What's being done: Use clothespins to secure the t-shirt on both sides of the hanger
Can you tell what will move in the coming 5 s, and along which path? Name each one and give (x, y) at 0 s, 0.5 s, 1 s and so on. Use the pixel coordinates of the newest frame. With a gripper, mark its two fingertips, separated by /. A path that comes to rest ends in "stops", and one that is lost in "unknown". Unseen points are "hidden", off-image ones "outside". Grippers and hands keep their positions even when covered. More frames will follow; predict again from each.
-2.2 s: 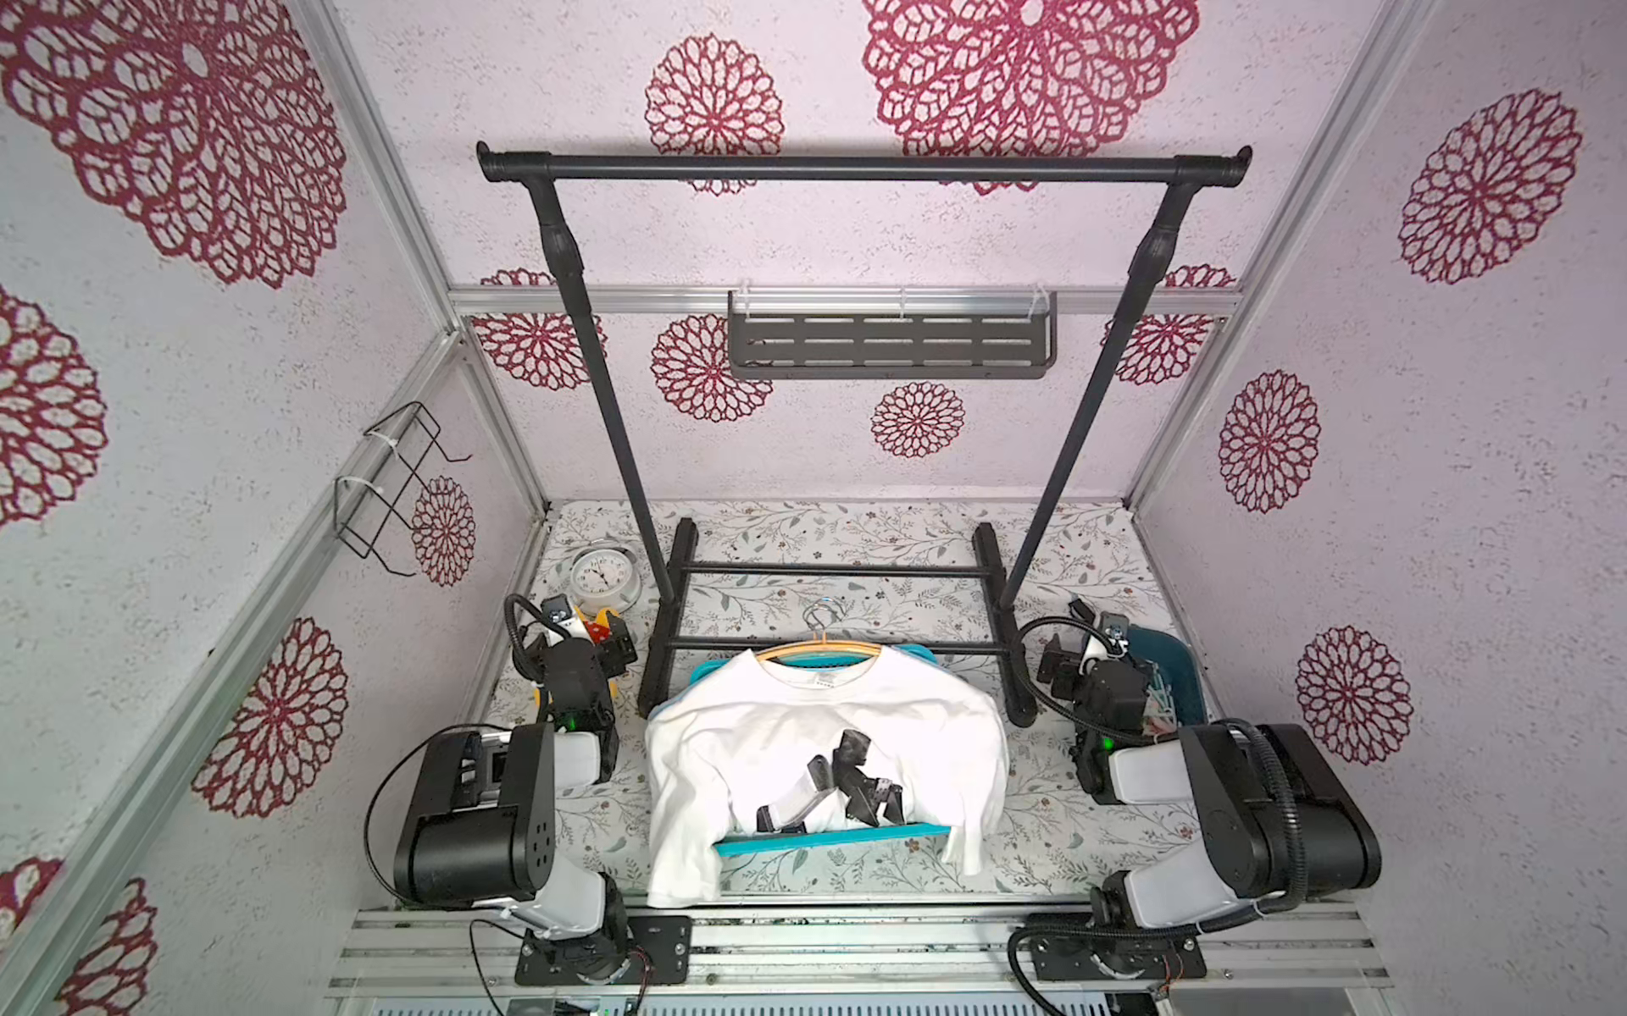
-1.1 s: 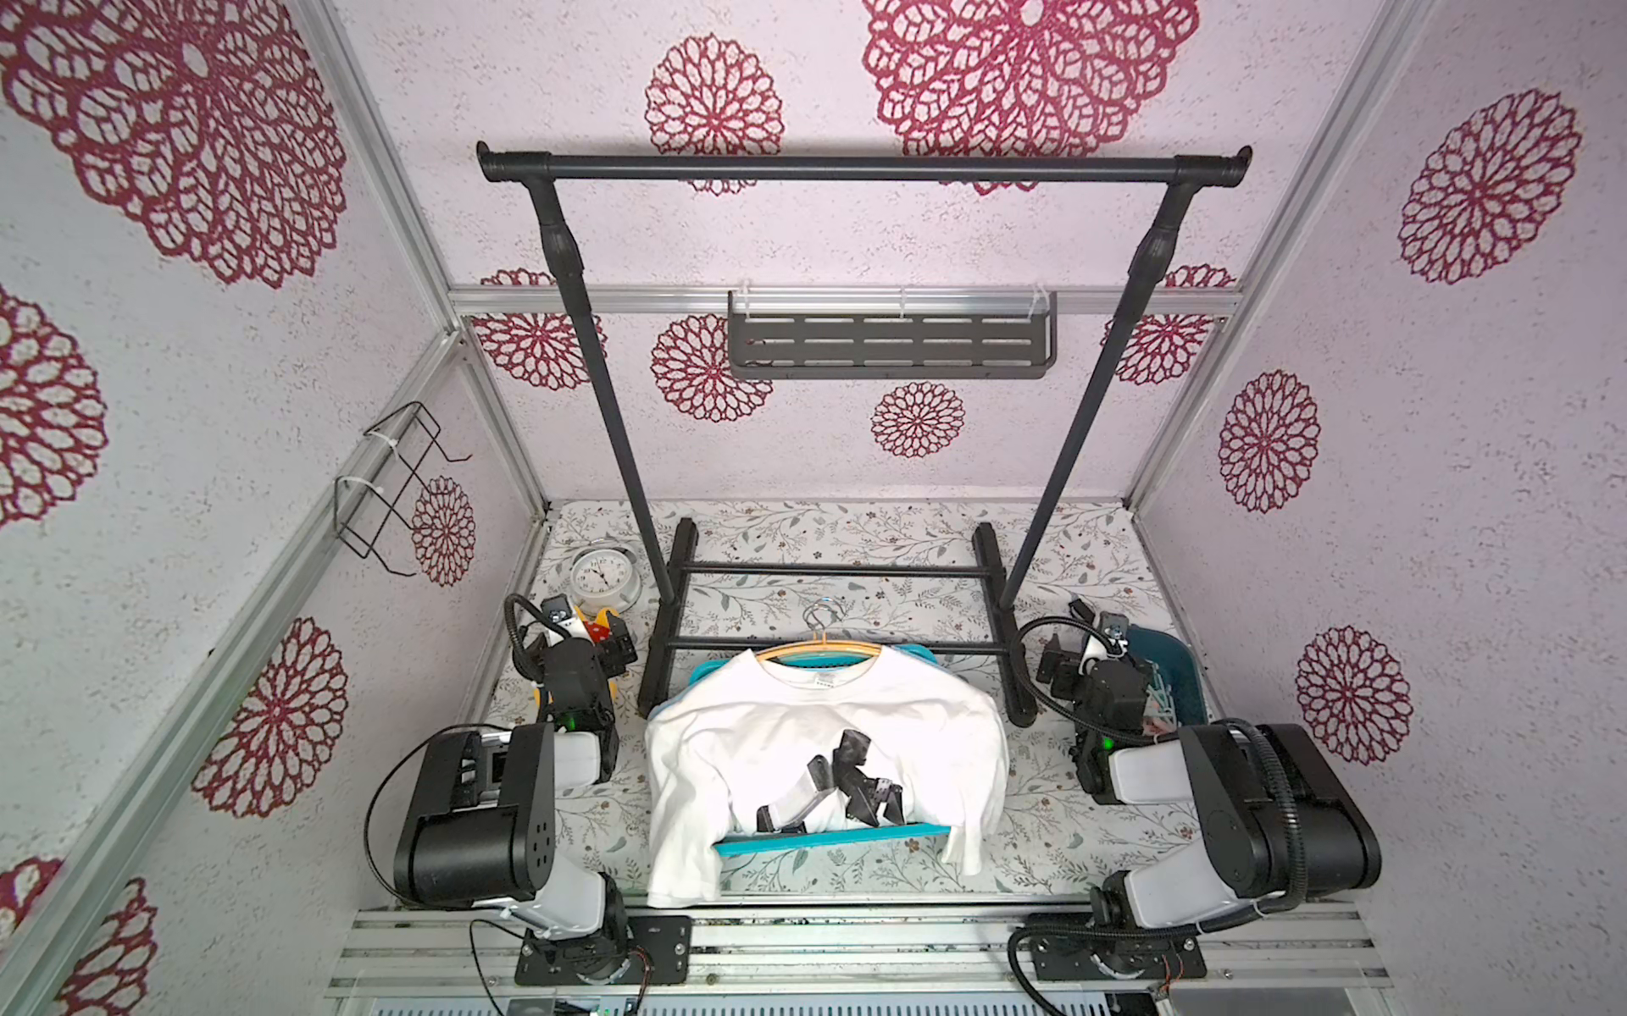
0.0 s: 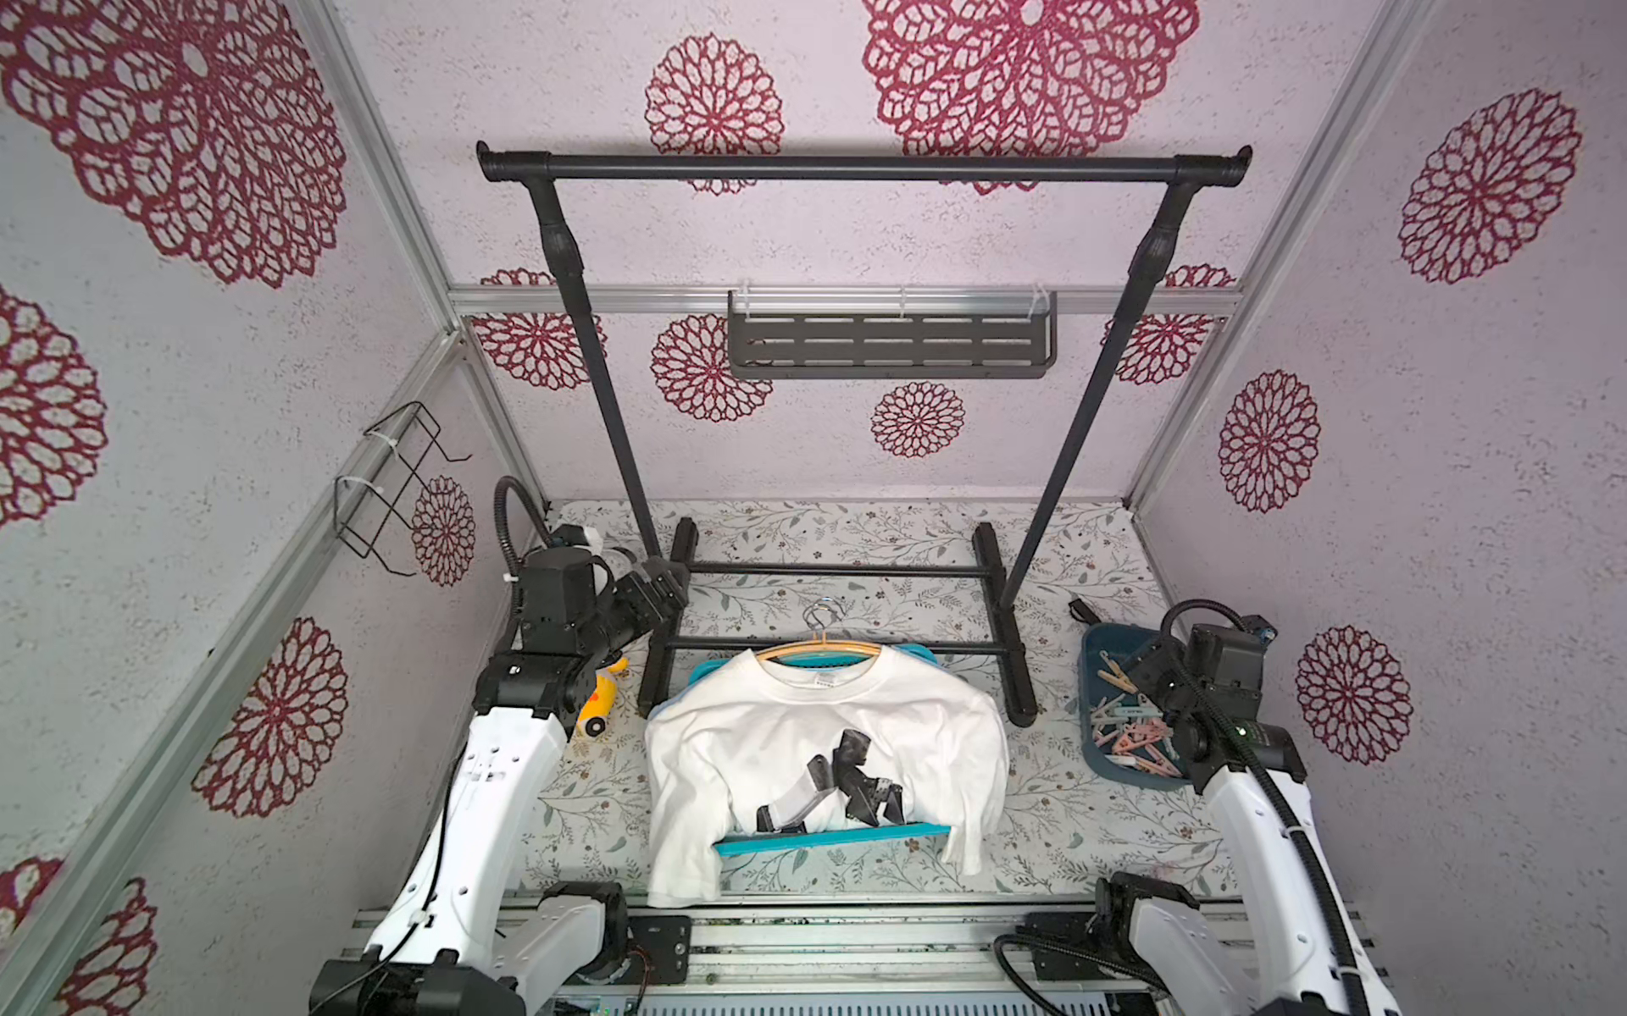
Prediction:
robot's left gripper: (633, 605)/(682, 572) (662, 627)/(711, 606) (654, 629)/(702, 605) (650, 634)/(695, 609) (649, 641)/(693, 614) stops
robot's right gripper: (1144, 649)/(1184, 688) (1156, 689)/(1177, 716) (1154, 689)/(1182, 720) (1150, 702)/(1180, 729) (1148, 725)/(1168, 743) (1168, 725)/(1177, 733) (1162, 723)/(1183, 741) (1164, 696)/(1183, 716) (1152, 695)/(1167, 713) (1154, 693)/(1161, 703) (1157, 687)/(1159, 690)

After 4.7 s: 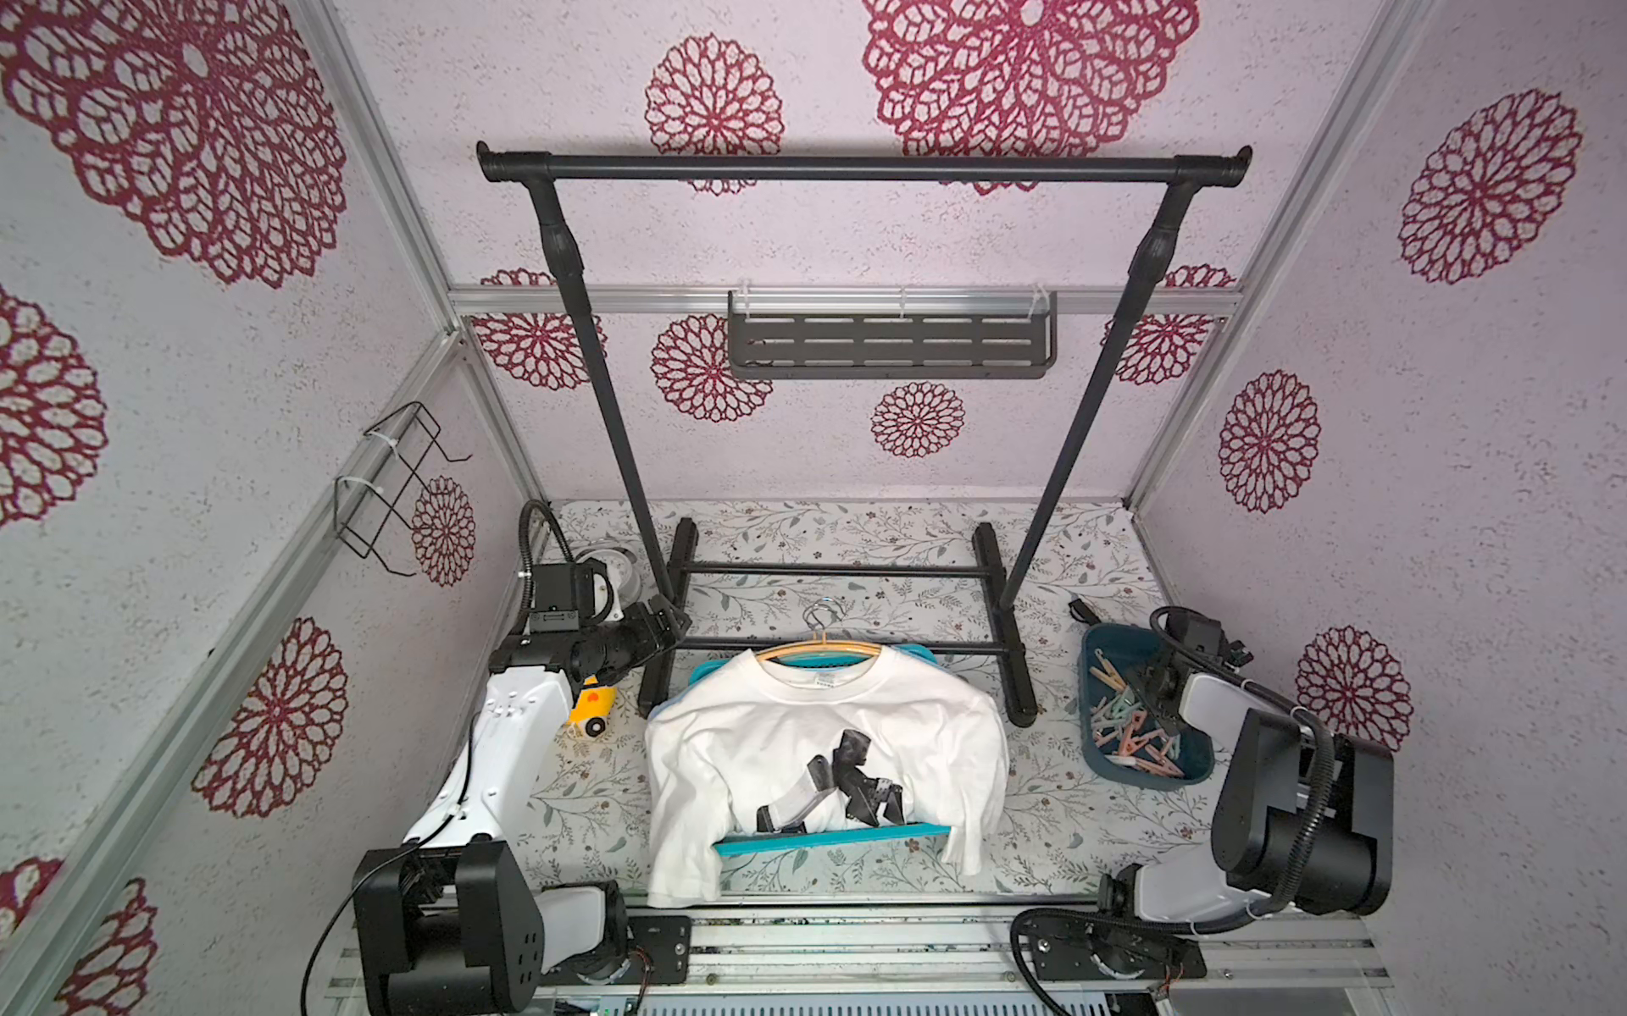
mint green clothespin: (1111, 704) (1106, 700) (1109, 691) (1117, 666) (1086, 640) (1009, 613) (977, 602) (978, 600) (979, 599) (971, 614) (962, 630)
robot's left gripper: (644, 650)/(687, 622) (641, 651)/(685, 623) (639, 646)/(683, 617) (644, 637)/(688, 611) (749, 620)/(804, 628) (854, 624)/(913, 659) (918, 610)/(968, 651) (940, 596)/(977, 623) (962, 606)/(975, 615) (918, 613)/(927, 622) (916, 630)/(924, 641)
robot's right gripper: (1156, 692)/(1160, 696) (1155, 686)/(1157, 689) (1165, 680)/(1166, 682) (1150, 671)/(1152, 673) (1109, 591)/(1111, 592) (1019, 559)/(1021, 560) (994, 557)/(995, 558) (996, 555)/(997, 555) (995, 557)/(996, 558) (1032, 593)/(1081, 598) (957, 639)/(995, 627)

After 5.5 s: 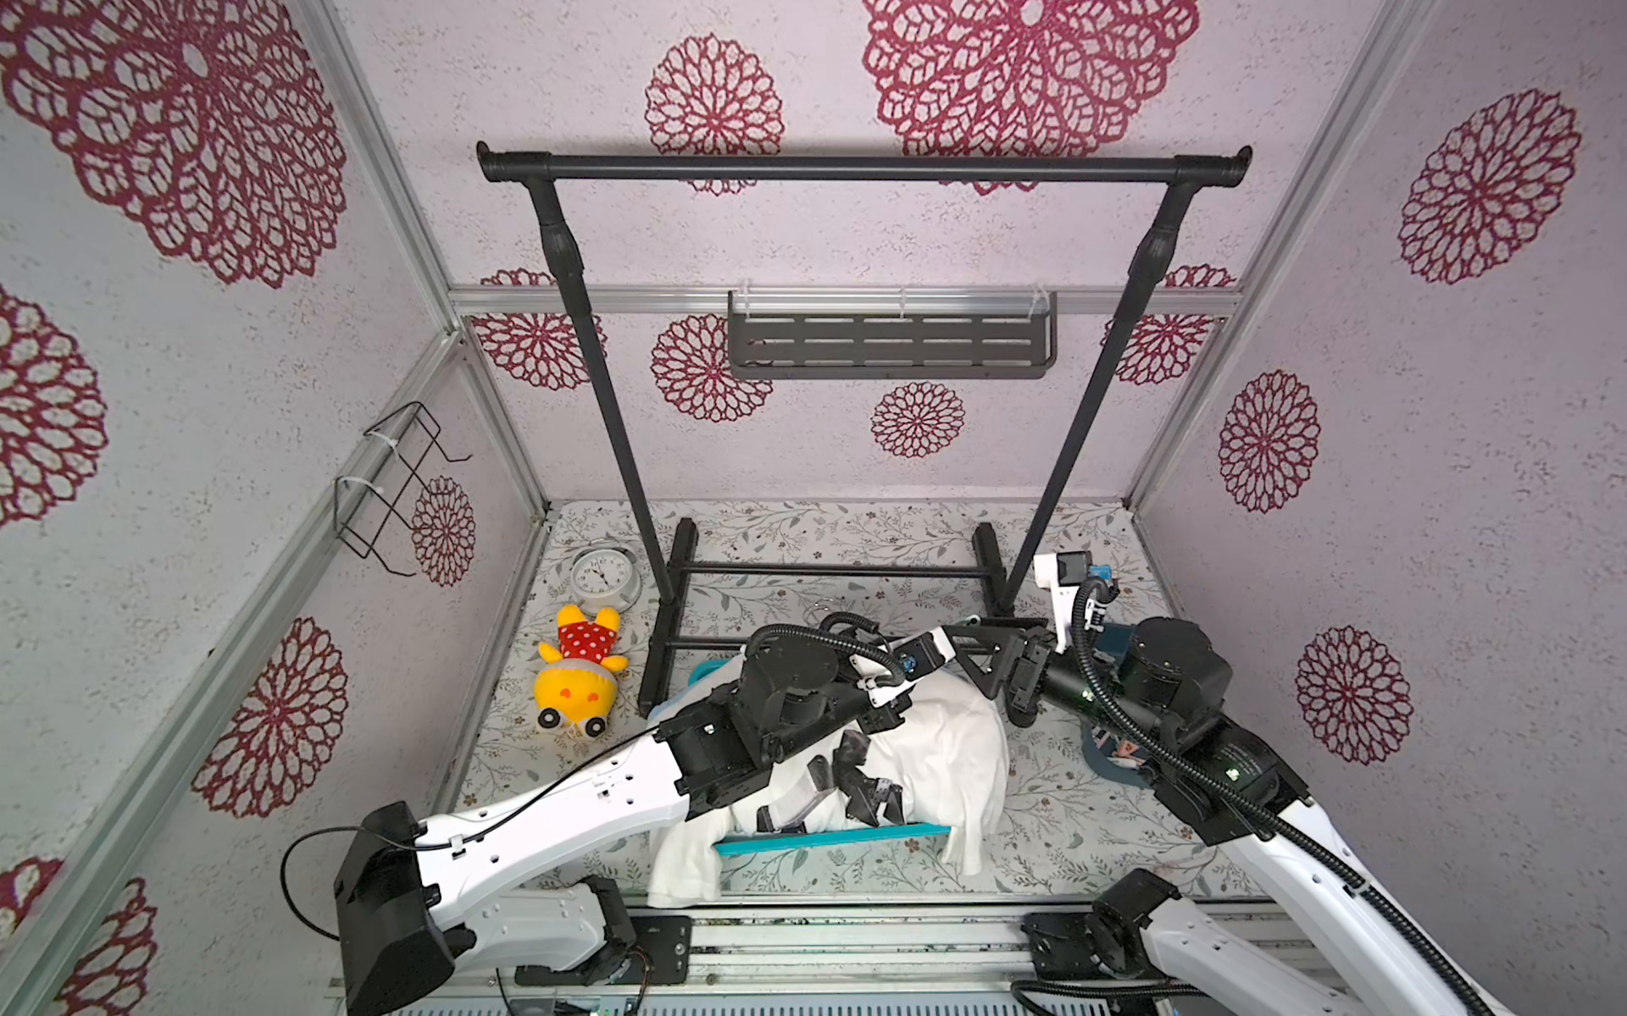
robot's left gripper: (923, 636)/(929, 648) (926, 639)/(932, 651) (926, 640)/(932, 651) (918, 629)/(941, 672) (874, 640)/(907, 689) (782, 614)/(835, 638) (783, 610)/(821, 615) (785, 608)/(819, 610) (794, 613)/(821, 614) (803, 608)/(824, 607) (808, 610)/(819, 609)
robot's right gripper: (939, 632)/(965, 624) (936, 629)/(951, 626) (938, 629)/(948, 627) (946, 624)/(953, 623) (964, 630)/(971, 630) (984, 633)/(991, 634) (985, 635)/(992, 636) (982, 642)/(990, 643) stops

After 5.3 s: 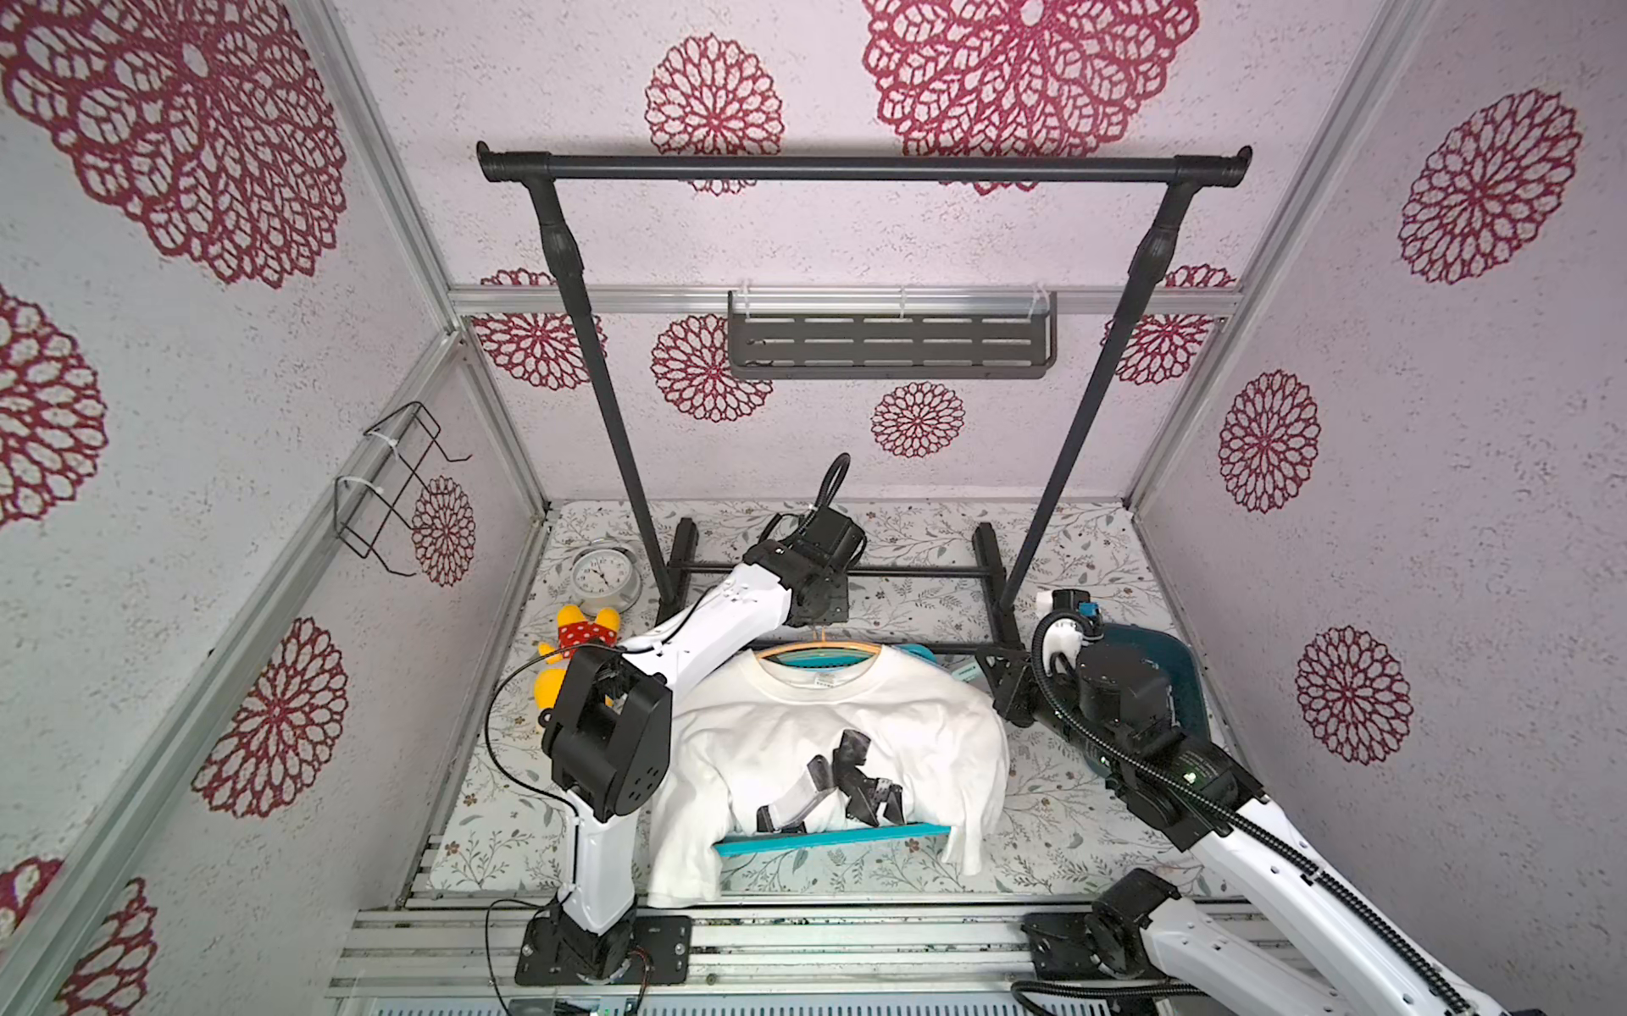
mint green clothespin: (966, 668) (955, 646) (953, 627) (961, 633) (957, 644) (954, 659) (946, 676) (936, 691) (939, 687) (944, 682) (955, 691)
robot's left gripper: (809, 605)/(817, 605) (811, 592)/(817, 592) (831, 581)/(835, 581) (844, 580)/(846, 581) (827, 574)/(828, 575) (833, 595)/(833, 598) (834, 606)/(834, 609) (834, 611)/(834, 613) (834, 609)/(834, 612) (835, 606)/(835, 609) (847, 609)/(847, 611)
robot's right gripper: (978, 654)/(986, 655) (968, 640)/(975, 640) (966, 601)/(973, 598) (974, 619)/(979, 613) (968, 627)/(973, 620) (964, 643)/(967, 636) (960, 660)/(962, 651) (944, 678)/(946, 668) (950, 671)/(953, 662) (947, 670)/(961, 639) (972, 670)/(1003, 623)

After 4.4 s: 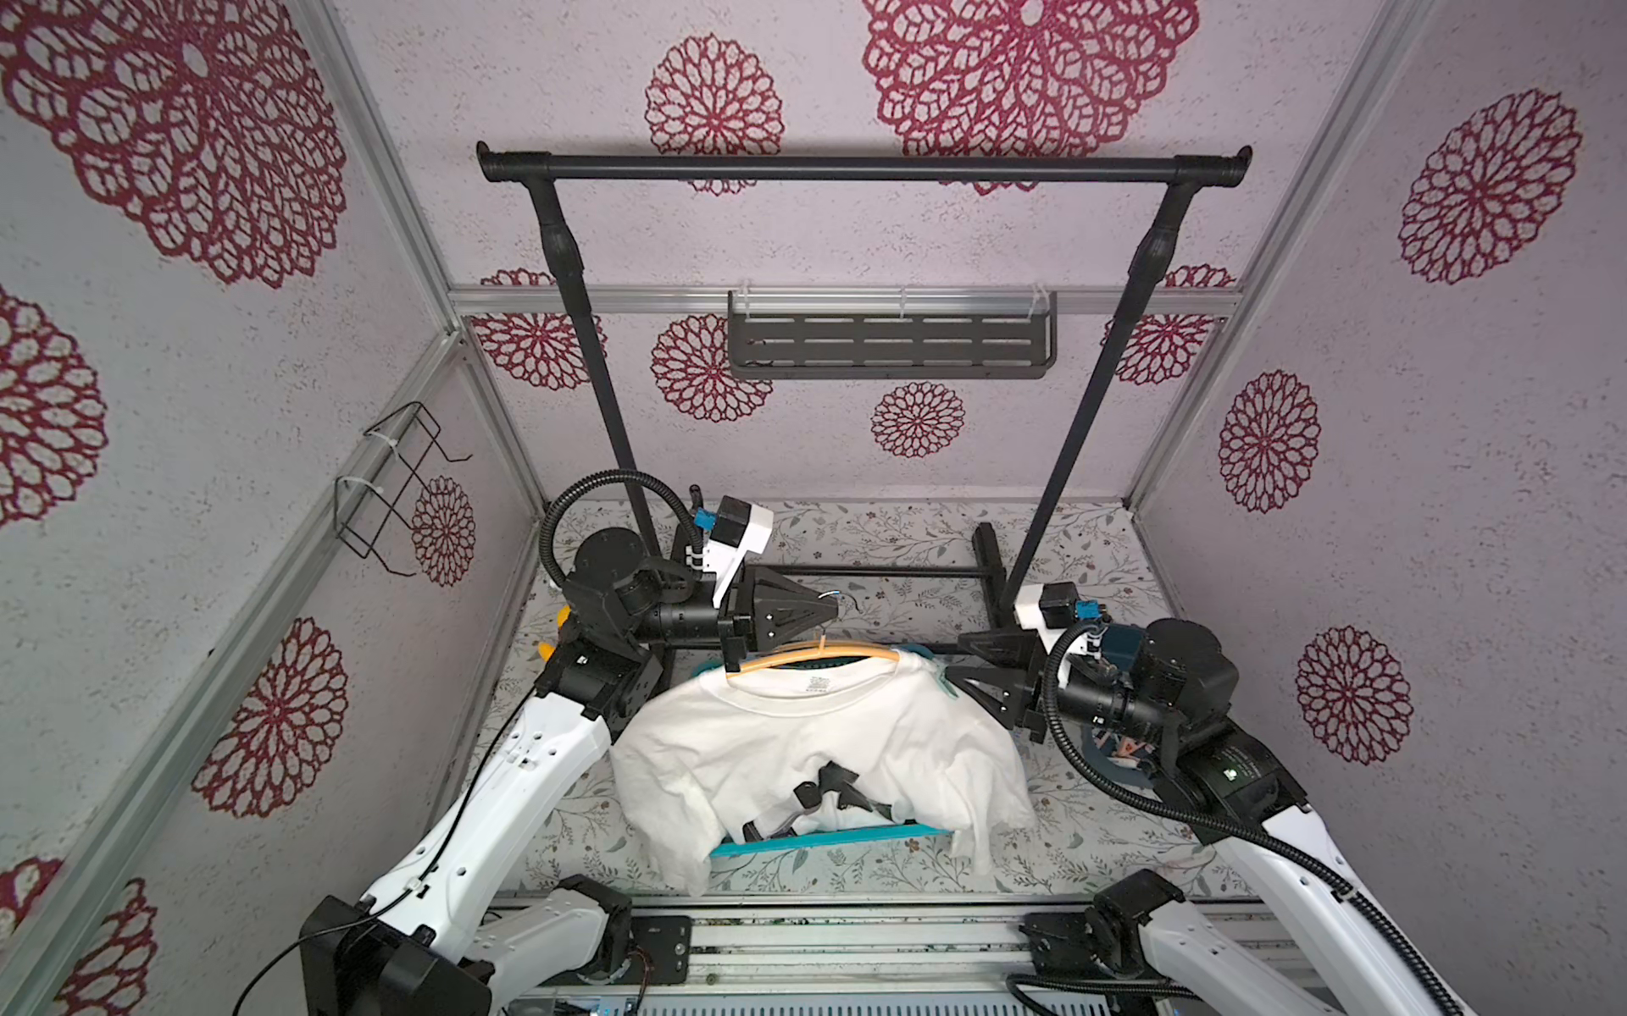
mint green clothespin: (943, 681) (953, 689) (954, 679) (947, 655) (933, 657) (920, 658) stops
robot's left gripper: (835, 607)/(835, 609) (843, 609)/(843, 611) (850, 594)/(851, 595) (838, 594)/(840, 595) (819, 601)/(821, 601) (796, 594)/(818, 592) (769, 597)/(798, 595) (776, 599)/(806, 598) (770, 610)/(798, 610) (752, 603)/(783, 603) (734, 607)/(763, 604)
robot's right gripper: (947, 670)/(958, 640) (966, 673)/(994, 625) (1065, 610)/(1120, 617) (1113, 633)/(1162, 660) (1135, 660)/(1179, 687) (1140, 674)/(1171, 691) (1131, 674)/(1161, 689) (1132, 667)/(1157, 679) (1153, 686)/(1166, 695) (1151, 695)/(1160, 703) (1144, 696)/(1152, 703)

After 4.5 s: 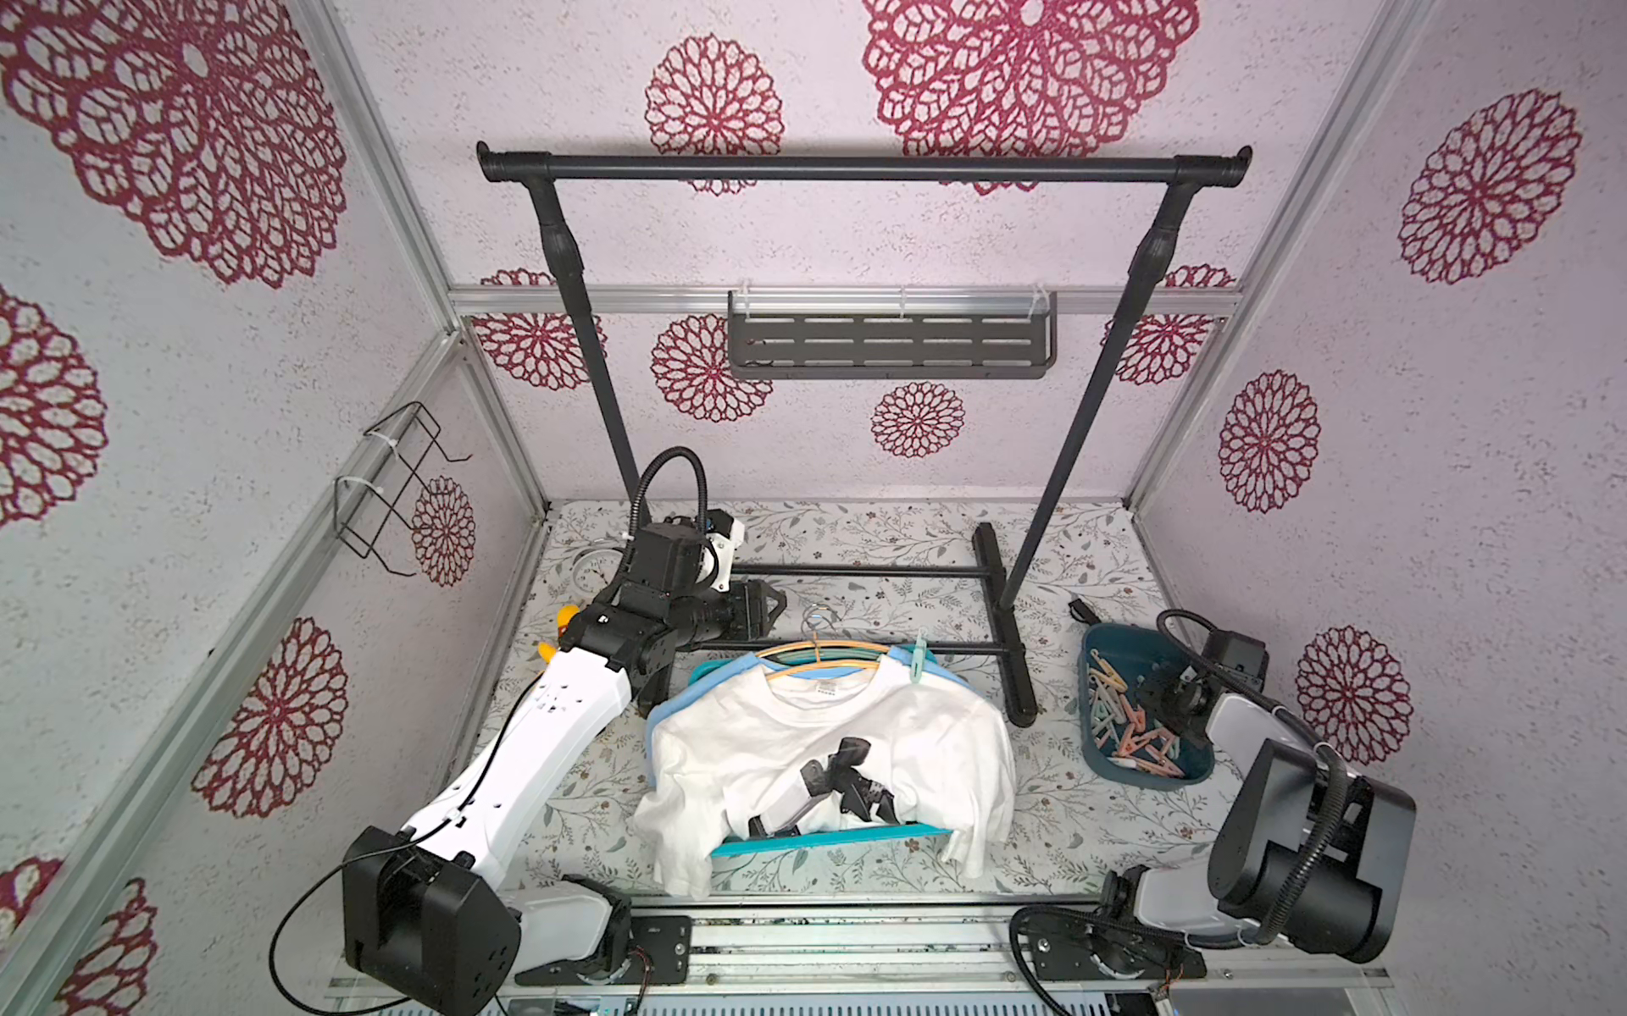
pink clothespin: (1136, 719) (1134, 720) (1132, 721) (1117, 698) (1099, 668) (1081, 638) (1033, 610) (1010, 596) stops
robot's left gripper: (753, 602)/(783, 602) (734, 607)/(764, 604) (737, 610)/(767, 606) (741, 612)/(769, 608) (739, 602)/(767, 601) (808, 625)/(847, 644) (904, 637)/(953, 675) (956, 607)/(1002, 637) (982, 599)/(1021, 625) (995, 597)/(1008, 605) (992, 594)/(1004, 602)
robot's right gripper: (1151, 695)/(1161, 704) (1144, 696)/(1153, 703) (1138, 701)/(1147, 707) (1141, 697)/(1143, 699) (1145, 683)/(1147, 684) (1107, 629)/(1108, 630) (1040, 585)/(1040, 586) (1014, 576)/(1014, 577) stops

